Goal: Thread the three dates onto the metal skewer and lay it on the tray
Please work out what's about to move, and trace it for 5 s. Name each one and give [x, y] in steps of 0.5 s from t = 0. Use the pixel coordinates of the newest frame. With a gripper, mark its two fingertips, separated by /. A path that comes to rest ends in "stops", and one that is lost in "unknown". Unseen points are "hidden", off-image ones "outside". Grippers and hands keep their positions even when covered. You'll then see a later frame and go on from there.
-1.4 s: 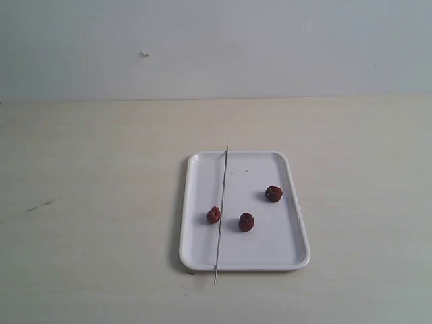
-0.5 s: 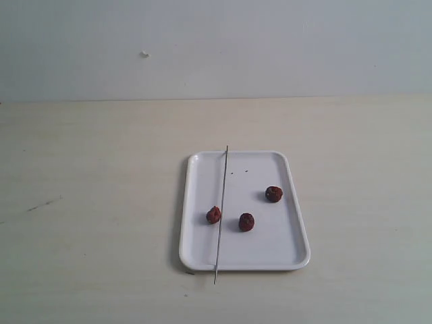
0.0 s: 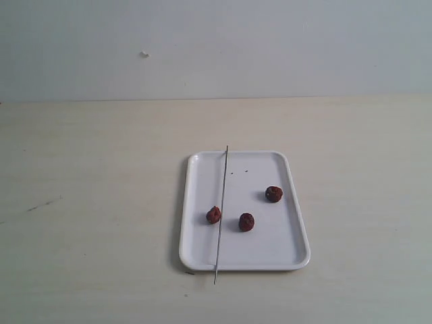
thin metal skewer: [221, 215] [221, 215] [221, 215] [221, 215] [221, 215] [221, 215] [221, 215] [222, 215] [209, 187] [196, 160] [141, 189]
robot's left gripper: outside outside outside [111, 170]/[112, 170] [214, 215]/[216, 216] [207, 223]/[230, 230] [213, 246]/[236, 251] [217, 248]/[233, 251] [225, 246]/[227, 246] [182, 194]/[184, 195] [97, 228]/[98, 230]

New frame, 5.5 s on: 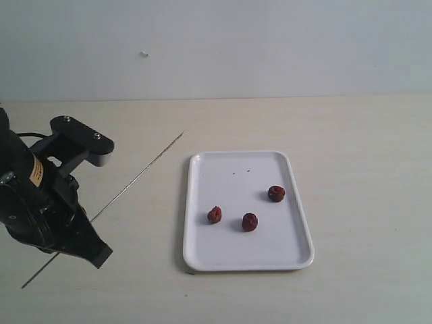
thin metal skewer: [105, 208] [147, 151] [130, 153] [139, 176] [143, 186] [143, 189] [138, 197] [134, 198] stops
robot's left gripper: [78, 245]/[80, 246] [111, 188]/[112, 189] [90, 180]/[91, 182] [97, 200]/[98, 202] [101, 209]/[102, 210] [102, 212]/[103, 213] [97, 220]/[97, 222] [92, 220]/[92, 221] stops
robot's right gripper: outside outside outside outside outside [391, 78]/[392, 78] [316, 118]/[316, 118] [305, 177]/[305, 177] [281, 199]/[285, 182] [273, 211]/[278, 185] [268, 209]/[274, 184]

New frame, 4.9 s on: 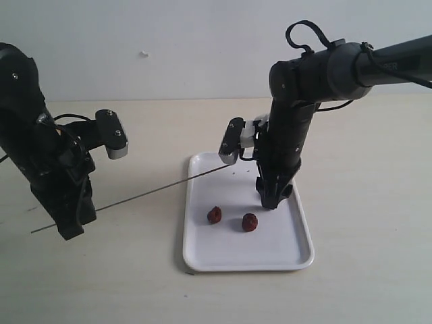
thin metal skewer: [133, 198] [133, 198] [134, 197] [138, 187] [145, 167] [151, 153] [158, 148] [170, 143] [179, 138] [180, 135] [183, 132]
dark red date: hidden hidden hidden hidden [259, 122] [254, 97] [268, 92] [268, 93] [267, 93] [266, 91] [263, 90]
robot's left gripper: [91, 220]/[91, 221] [91, 220]/[91, 221] [91, 219]/[92, 221] [100, 205]/[100, 207] [108, 197]/[109, 198] [108, 175]/[109, 177] [125, 170]/[125, 172] [135, 164]/[135, 165] [141, 163]/[142, 164] [142, 161]/[142, 162] [145, 156]/[145, 158]
robot's right gripper: [267, 209]/[274, 183] [272, 211]/[277, 188] [275, 210]/[278, 198] [257, 168]/[264, 159] [240, 115]/[250, 117] [244, 97]/[251, 101] [256, 91]/[263, 96] [255, 92]/[263, 96] [255, 91]/[262, 96] [253, 87]/[260, 93] [249, 88]/[256, 94]

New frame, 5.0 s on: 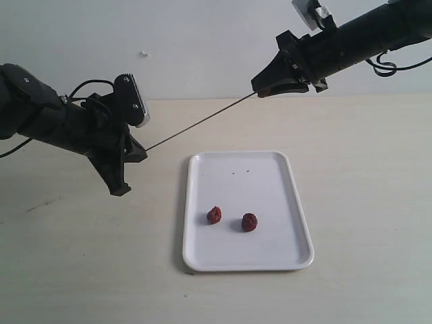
thin metal skewer: [183, 132] [185, 128] [189, 124] [193, 120] [197, 116] [197, 108] [199, 103] [201, 98] [198, 94] [184, 91] [170, 88]
dark red date: [263, 90] [254, 91] [253, 86] [251, 81] [250, 76] [246, 57] [245, 48] [244, 43] [236, 39] [218, 40] [199, 41]
robot's left gripper: [145, 156]/[145, 158] [148, 154]/[149, 155] [155, 152]/[156, 153] [158, 151]/[159, 152] [158, 150]/[159, 151] [167, 145]/[168, 147] [176, 145]/[176, 146] [181, 140]/[182, 141] [185, 134]/[186, 135] [192, 128]/[193, 128] [163, 129]/[164, 130]
robot's right gripper: [249, 88]/[256, 94] [241, 89]/[249, 95] [240, 88]/[248, 94] [232, 83]/[252, 98] [235, 55]/[254, 69] [236, 37]/[255, 51] [234, 30]/[249, 44] [227, 34]/[237, 44] [225, 35]/[234, 45] [221, 35]/[233, 50] [234, 52]/[257, 64]

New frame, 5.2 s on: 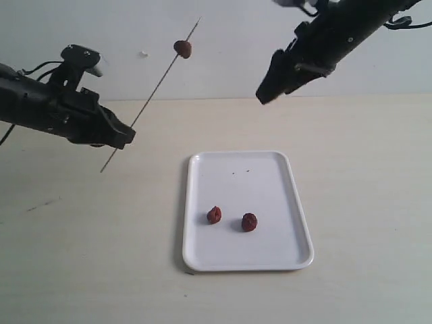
thin metal skewer: [152, 95] [116, 114] [88, 129] stops
dark red date: [182, 49] [156, 72] [135, 90] stops
robot's left gripper: [133, 136]/[134, 137] [63, 156]/[64, 157] stops
robot's right gripper: [257, 102]/[281, 93] [187, 204]/[206, 170] [197, 219]/[216, 185] [191, 215]/[211, 182] [182, 207]/[204, 175] [194, 229]/[215, 199] [197, 229]/[217, 198] [201, 235]/[218, 206] [207, 233]/[221, 211] [209, 231]/[219, 216] [208, 231]/[219, 217]

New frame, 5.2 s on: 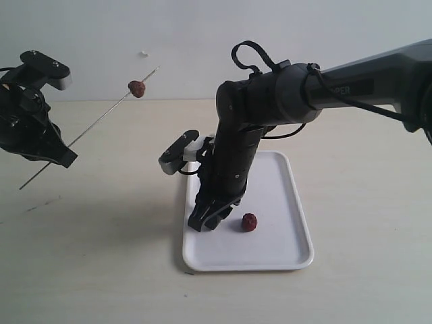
thin metal skewer: [90, 128] [90, 128] [119, 128] [148, 129] [172, 129] [174, 128] [175, 127] [175, 126] [175, 125] [181, 121] [197, 114]
dark red date: [136, 88] [137, 88] [166, 93] [195, 97] [219, 101] [222, 103] [224, 105] [224, 105] [225, 105] [231, 102] [248, 94]
dark red date: hidden hidden hidden hidden [269, 82] [270, 83] [270, 85] [268, 87] [265, 89] stops
robot's left gripper: [64, 158]/[65, 159] [64, 158]/[65, 159] [84, 151]/[85, 152] [119, 155]/[120, 156] [139, 155]/[139, 157] [137, 152]/[138, 153] [137, 150]/[138, 151] [137, 150]/[138, 152] [140, 153]/[141, 155] [139, 136]/[139, 137] [159, 132]/[160, 133]
robot's right gripper: [208, 231]/[218, 217] [211, 228]/[221, 216] [244, 155]/[255, 153] [263, 85]/[272, 90] [252, 72]/[260, 80] [258, 77]/[266, 84] [260, 81]/[268, 88] [250, 84]/[258, 92] [251, 88]/[260, 94] stops

